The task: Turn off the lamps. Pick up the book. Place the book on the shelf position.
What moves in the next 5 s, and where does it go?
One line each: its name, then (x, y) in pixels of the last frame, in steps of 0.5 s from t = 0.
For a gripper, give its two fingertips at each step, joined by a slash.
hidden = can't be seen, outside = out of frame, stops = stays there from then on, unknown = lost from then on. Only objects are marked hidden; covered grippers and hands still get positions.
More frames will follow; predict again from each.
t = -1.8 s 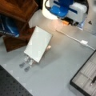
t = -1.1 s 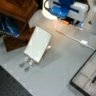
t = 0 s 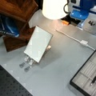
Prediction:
gripper: (78, 20)/(91, 24) (84, 22)/outside (86, 24)/outside (85, 26)/outside (86, 27)/outside (87, 29)/(94, 32) (89, 32)/(90, 32) (88, 36)/(88, 36) (88, 39)/(88, 39) (87, 43)/(87, 43) (87, 45)/(87, 45)

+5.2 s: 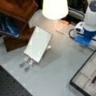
gripper: (87, 45)/(87, 45) (86, 47)/(86, 47) (86, 49)/(86, 49) (86, 49)/(86, 49) (86, 47)/(86, 47) (88, 41)/(88, 41) (90, 35)/(90, 35) (91, 32)/(91, 32) (91, 31)/(91, 31) (91, 33)/(91, 33) (89, 38)/(89, 39)

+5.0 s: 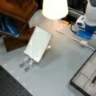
gripper: (89, 38)/(89, 39) (88, 40)/(88, 40) (88, 42)/(88, 42) (87, 45)/(87, 45) (86, 46)/(86, 46) (87, 45)/(87, 45) (87, 42)/(87, 42) (87, 37)/(87, 37) (88, 30)/(88, 30) (88, 29)/(89, 30) (85, 27)/(93, 31)

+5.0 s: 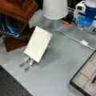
gripper: (85, 27)/(93, 31) (84, 26)/(94, 31) (80, 26)/(92, 33) (75, 27)/(87, 34) (70, 28)/(83, 35) (64, 30)/(76, 38) (55, 36)/(67, 45) (47, 40)/(59, 49) (44, 41)/(56, 49) (45, 38)/(56, 46) (45, 39)/(56, 48)

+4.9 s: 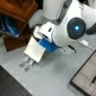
white book: (38, 44) (38, 44) (38, 44) (38, 44) (38, 44) (38, 44) (38, 44) (38, 44) (37, 44) (37, 42) (34, 38)
gripper: (45, 39)/(56, 48) (45, 39)/(56, 47) (47, 39)/(57, 46) (47, 37)/(56, 43) (46, 36)/(54, 42) (44, 35)/(52, 41) (44, 35)/(52, 41) (46, 37)/(52, 41) (48, 39)/(49, 39) (47, 36)/(48, 37) (43, 32)/(44, 32)

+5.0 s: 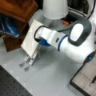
white book: (34, 38) (31, 37) (31, 36) (32, 35) (33, 32) (33, 28) (34, 23) (36, 18) (36, 15) (35, 13) (33, 10)
gripper: (43, 32)/(44, 32) (39, 30)/(40, 30) (37, 31)/(38, 31) (41, 29)/(42, 29) (42, 27)/(43, 27) (42, 22)/(43, 22) (44, 17)/(45, 17) (45, 14)/(46, 14) (46, 12)/(47, 12) (44, 10)/(45, 11) (43, 9)/(44, 9)

